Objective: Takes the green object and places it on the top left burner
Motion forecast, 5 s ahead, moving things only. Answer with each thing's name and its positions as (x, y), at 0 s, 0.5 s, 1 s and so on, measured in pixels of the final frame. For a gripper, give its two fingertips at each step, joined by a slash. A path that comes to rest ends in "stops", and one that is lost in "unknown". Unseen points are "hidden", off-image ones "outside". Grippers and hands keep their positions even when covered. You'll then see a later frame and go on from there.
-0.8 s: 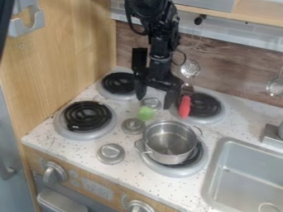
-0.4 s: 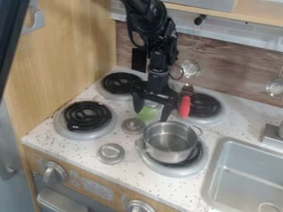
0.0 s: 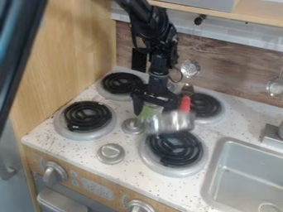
green ball: (146, 113) (146, 113) (146, 113) (150, 113) (151, 113) (130, 102) (117, 90) (117, 80) (117, 82) stops
steel pot: (169, 123) (168, 137) (168, 150) stops
black robot gripper: (137, 115)/(165, 121) (135, 102)/(162, 107) (132, 90)/(160, 92) (137, 104)/(162, 109) (142, 115)/(161, 119) (122, 102)/(140, 106) (109, 90)/(128, 93) (109, 81)/(128, 83) (108, 83)/(128, 85) (107, 90)/(131, 90) (103, 93)/(127, 95)

